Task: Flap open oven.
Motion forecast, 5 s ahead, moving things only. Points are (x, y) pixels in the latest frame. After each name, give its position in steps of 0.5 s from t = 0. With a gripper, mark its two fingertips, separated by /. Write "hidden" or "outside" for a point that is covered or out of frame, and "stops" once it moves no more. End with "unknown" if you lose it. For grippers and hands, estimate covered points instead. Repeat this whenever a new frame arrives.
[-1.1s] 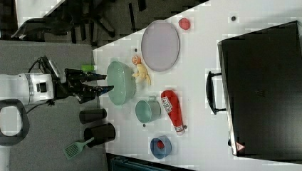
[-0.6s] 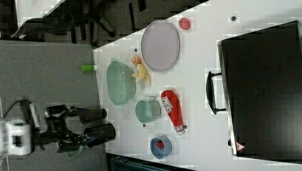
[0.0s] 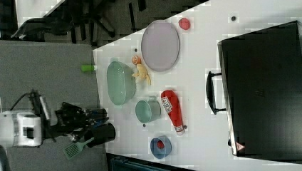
oven door with black handle: (224, 91) (224, 91) (224, 91) (224, 91) (224, 91) (224, 91) (223, 91) (218, 91) (214, 91) stops
black robot gripper: (102, 113)/(108, 121) (137, 106)/(139, 111) (172, 98)/(170, 102) (194, 96)/(191, 99) (213, 97)/(210, 99) (225, 97)/(222, 98) (224, 95)/(221, 96) (215, 94)/(213, 95) (207, 93)/(204, 94) (189, 91)/(187, 91) (167, 88)/(165, 87)

